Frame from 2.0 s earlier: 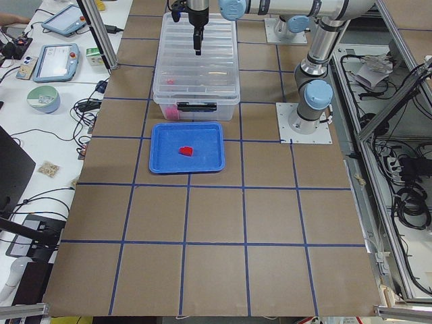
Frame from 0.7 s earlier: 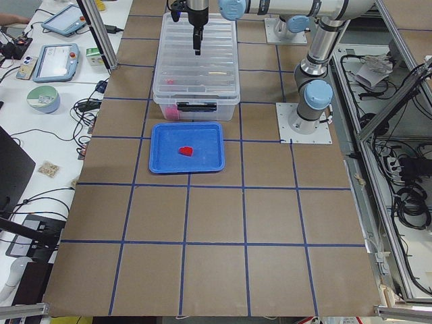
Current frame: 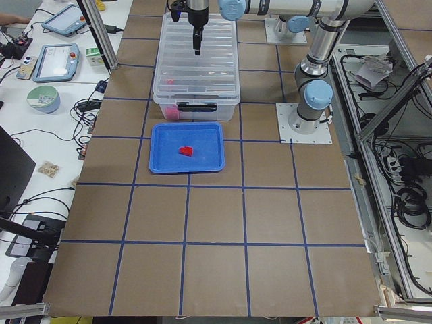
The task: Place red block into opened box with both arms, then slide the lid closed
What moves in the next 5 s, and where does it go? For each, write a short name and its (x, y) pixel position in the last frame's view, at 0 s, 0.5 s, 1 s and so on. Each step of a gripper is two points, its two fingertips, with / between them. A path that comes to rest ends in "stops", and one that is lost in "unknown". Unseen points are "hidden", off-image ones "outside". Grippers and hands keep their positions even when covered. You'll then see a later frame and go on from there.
clear ribbed plastic lid: (197, 55) (198, 48) (198, 41) (199, 37) (199, 33) (199, 29) stops
black robot gripper: (198, 55)/(196, 49) (198, 55)/(196, 49) (197, 55)/(196, 49) (197, 55)/(195, 50) (196, 56)/(195, 51) (196, 57)/(194, 51) (187, 92)/(186, 86) (178, 128)/(176, 122) (178, 146)/(176, 140) (181, 157)/(181, 151) (182, 158)/(181, 152)

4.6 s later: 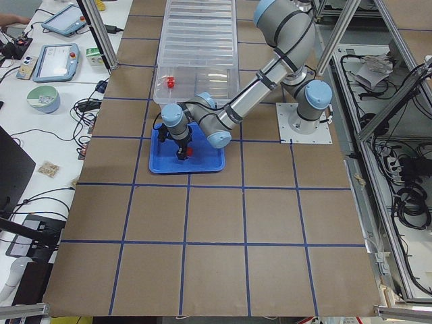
red block: (186, 151) (185, 149) (185, 147) (183, 133) (180, 105) (176, 78) (185, 83) (193, 90) (197, 95) hidden hidden
black robot gripper: (182, 159)/(182, 153) (181, 158)/(181, 152) (181, 156)/(180, 151) (179, 141)/(178, 136) (176, 112)/(175, 107) (173, 83)/(172, 78) (182, 88)/(181, 83) (191, 94)/(190, 89) (197, 98)/(196, 93) (196, 98)/(196, 92) (191, 95)/(191, 89)

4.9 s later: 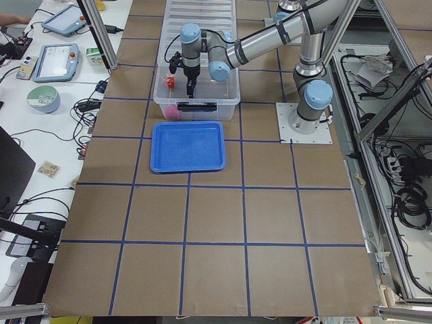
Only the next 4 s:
clear ribbed plastic lid: (199, 29) (199, 31) (199, 32) (198, 40) (197, 50) (197, 55) stops
black robot gripper: (190, 98)/(191, 92) (191, 82)/(191, 76) (192, 67)/(192, 61) (192, 62)/(192, 56) stops

